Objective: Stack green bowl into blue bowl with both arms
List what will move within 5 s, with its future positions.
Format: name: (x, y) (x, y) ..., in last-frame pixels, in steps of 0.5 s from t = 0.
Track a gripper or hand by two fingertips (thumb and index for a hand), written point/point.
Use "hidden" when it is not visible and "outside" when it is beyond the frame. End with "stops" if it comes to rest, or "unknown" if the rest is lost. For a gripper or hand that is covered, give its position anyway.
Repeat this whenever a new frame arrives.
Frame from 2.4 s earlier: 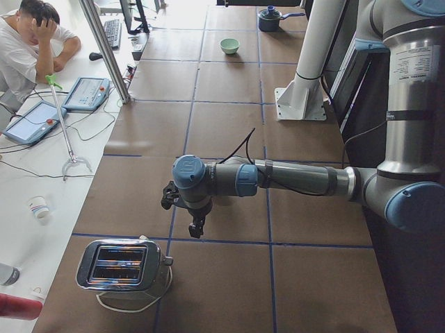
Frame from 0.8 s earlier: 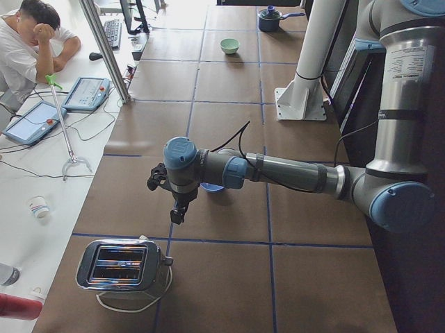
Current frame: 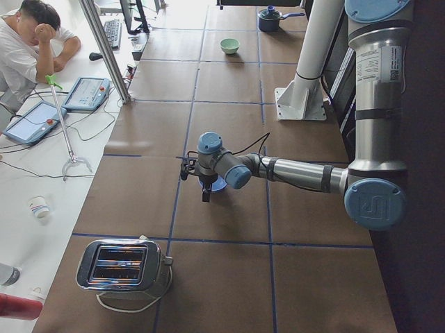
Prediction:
blue bowl: (213, 182) (213, 180) (213, 178) (215, 162) (217, 130) (219, 98) (222, 98) stops
hand on the left: (37, 29)/(41, 26) (26, 30)/(31, 26) (16, 31)/(21, 26) (10, 31)/(15, 26) (10, 31)/(16, 26) (10, 31)/(16, 26) (11, 30)/(17, 25) stops
hand on the right: (53, 63)/(50, 69) (45, 50)/(42, 51) (37, 37)/(35, 33) (33, 30)/(31, 23) (33, 29)/(31, 23) (33, 28)/(31, 22) (34, 28)/(32, 22) (33, 28)/(31, 21) (35, 27)/(33, 20) stops
robot's left gripper: (206, 201)/(209, 183) (212, 199)/(214, 183) (213, 194)/(214, 191) (213, 170)/(213, 169) (212, 121)/(212, 120) (222, 105)/(222, 105) (225, 106)/(225, 105) (227, 104)/(227, 103) (223, 107)/(222, 98) (199, 137)/(204, 124) (179, 214)/(190, 193)
robot's right gripper: (220, 11)/(218, 5) (221, 11)/(218, 6) (221, 11)/(219, 6) (221, 11)/(219, 6) (221, 11)/(219, 6) (221, 14)/(219, 9) (221, 14)/(219, 9) (221, 14)/(219, 9) (220, 14)/(218, 10) (220, 18)/(219, 13) (221, 19)/(220, 14)

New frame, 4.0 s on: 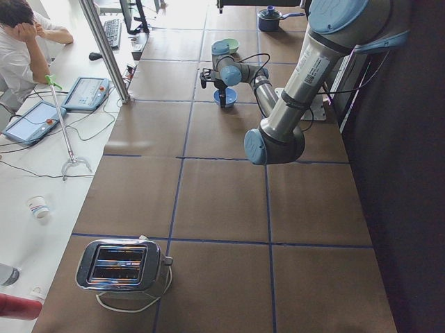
green bowl: (229, 46) (229, 46) (229, 46) (229, 46) (229, 46) (229, 48) (225, 56) (221, 63) (219, 70) (221, 80) (224, 89)
robot's left gripper: (222, 108)/(221, 98) (195, 142)/(201, 129) (182, 220)/(192, 198) (200, 246)/(208, 220) (201, 246)/(208, 220) (201, 245)/(208, 219) (201, 245)/(208, 219) (200, 243)/(208, 217) (200, 241)/(205, 215) stops
robot's right gripper: (220, 15)/(218, 10) (220, 18)/(219, 13) (221, 19)/(220, 14) (225, 25)/(225, 20) (229, 39)/(229, 33) (229, 44)/(229, 40) (228, 44)/(228, 43) (218, 51)/(218, 51) (223, 68)/(223, 68) (231, 84)/(231, 83) (229, 91)/(229, 90)

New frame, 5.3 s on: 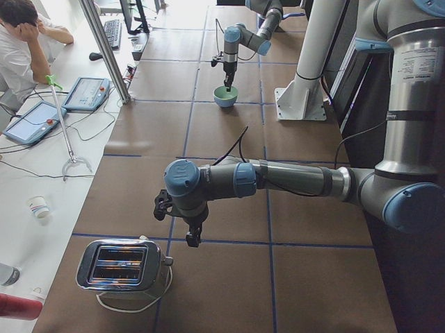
hand on the right: (38, 25)/(35, 18) (38, 25)/(35, 18) (36, 26)/(34, 19) (38, 25)/(36, 18) (40, 24)/(40, 17) (41, 23)/(40, 17) (41, 22)/(40, 16) (43, 27)/(44, 25) (50, 42)/(53, 49) (49, 46)/(51, 53) (48, 50)/(50, 58)
robot's left gripper: (199, 241)/(204, 215) (199, 241)/(204, 215) (199, 241)/(203, 215) (198, 240)/(203, 215) (198, 242)/(203, 216) (199, 248)/(202, 222) (193, 250)/(199, 224) (198, 249)/(203, 224) (201, 246)/(207, 221) stops
robot's right gripper: (229, 92)/(229, 91) (224, 89)/(228, 83) (211, 66)/(214, 59) (204, 32)/(204, 25) (221, 10)/(219, 4) (227, 7)/(225, 1) stops

